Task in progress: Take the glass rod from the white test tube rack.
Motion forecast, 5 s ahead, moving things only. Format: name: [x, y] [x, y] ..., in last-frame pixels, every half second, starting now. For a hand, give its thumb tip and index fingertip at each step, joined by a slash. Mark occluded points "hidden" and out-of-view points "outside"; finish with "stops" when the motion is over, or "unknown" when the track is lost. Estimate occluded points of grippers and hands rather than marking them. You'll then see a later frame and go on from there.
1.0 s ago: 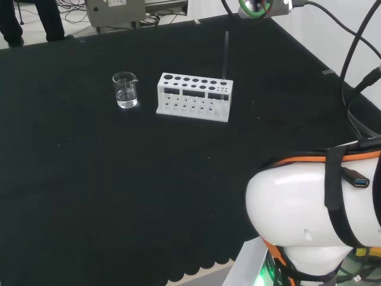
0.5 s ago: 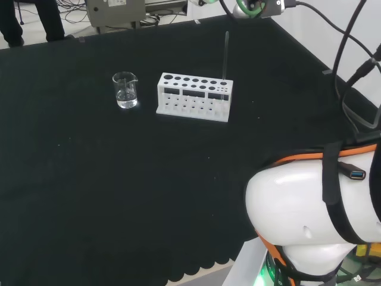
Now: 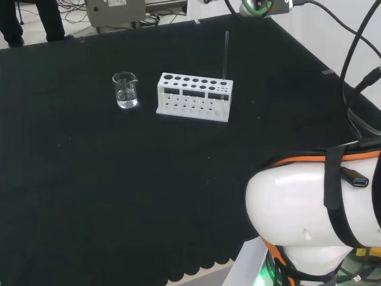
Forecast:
five-fingered robot hand: outside outside outside outside outside outside outside outside [216, 9]/[222, 1] [217, 18]/[224, 6] [217, 24]/[225, 12]

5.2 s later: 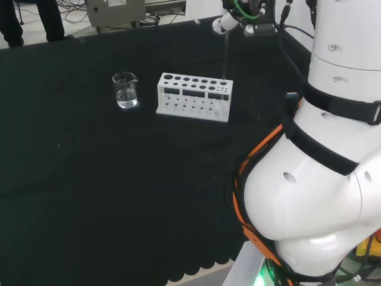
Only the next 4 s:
clear glass rod: [224, 71] [224, 71] [225, 71] [225, 71] [225, 71] [225, 67] [226, 63] [225, 40] [220, 33]
five-fingered robot hand: [217, 26]/[225, 14] [215, 35]/[223, 24] [219, 36]/[223, 30] [222, 37]/[222, 36] [226, 39]/[221, 42] [226, 36]/[221, 37] [226, 33]/[221, 33] [224, 15]/[218, 15] [218, 10]/[213, 10]

